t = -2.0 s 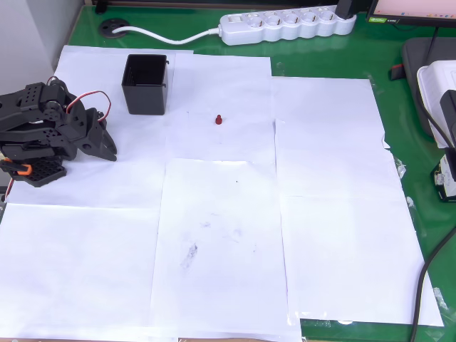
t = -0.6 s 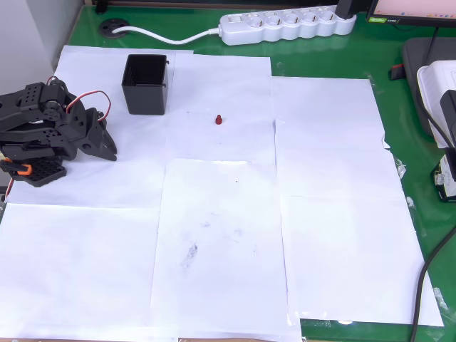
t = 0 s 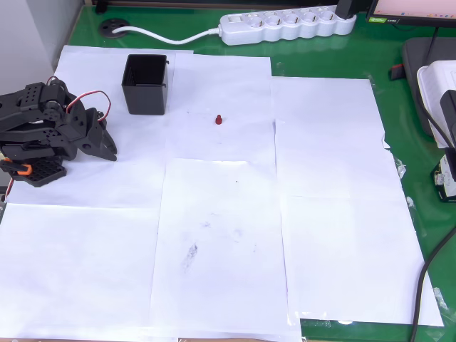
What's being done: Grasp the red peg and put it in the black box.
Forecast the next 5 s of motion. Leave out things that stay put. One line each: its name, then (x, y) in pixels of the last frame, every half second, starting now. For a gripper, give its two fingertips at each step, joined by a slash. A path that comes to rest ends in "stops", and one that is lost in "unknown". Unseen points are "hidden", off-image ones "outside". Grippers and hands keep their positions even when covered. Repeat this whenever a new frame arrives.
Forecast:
black robot gripper: (115, 160)/(116, 153) (116, 160)/(118, 153) (148, 154)/(149, 147) (181, 147)/(181, 140) (213, 140)/(212, 134) (211, 148)/(209, 142) (194, 140)/(190, 127) (195, 133)/(181, 112) (213, 129)/(198, 108) (223, 129)/(208, 107) (225, 128)/(210, 107)

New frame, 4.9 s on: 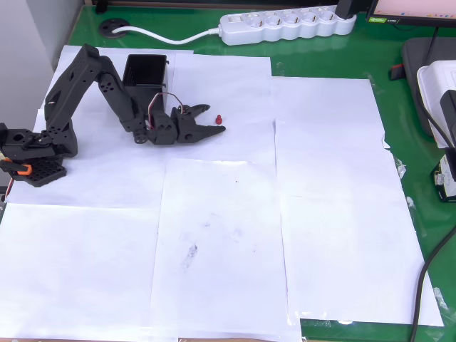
red peg: (219, 120) (219, 120) (220, 122) (222, 124) (224, 127) (228, 130) stops
black robot gripper: (225, 128)/(209, 107) (227, 128)/(211, 106) (227, 130)/(215, 112) (227, 132)/(219, 118) (227, 133)/(223, 125) (228, 134)/(226, 129) (231, 140)/(223, 125) (235, 141)/(223, 120) (237, 138)/(225, 117) (235, 134)/(228, 123) (233, 131)/(230, 124)

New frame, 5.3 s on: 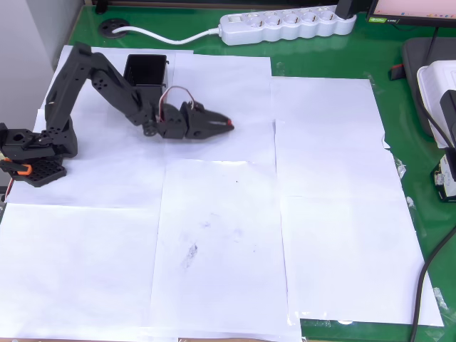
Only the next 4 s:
red peg: (229, 123) (208, 92) (186, 61) (173, 43) hidden hidden hidden hidden hidden
black robot gripper: (234, 128)/(230, 120) (211, 97)/(208, 90) (189, 67)/(186, 60) (172, 50)/(169, 43) (164, 54)/(161, 47) (155, 59)/(152, 52) (145, 82)/(142, 75) (130, 134)/(130, 127) (122, 165)/(122, 158)

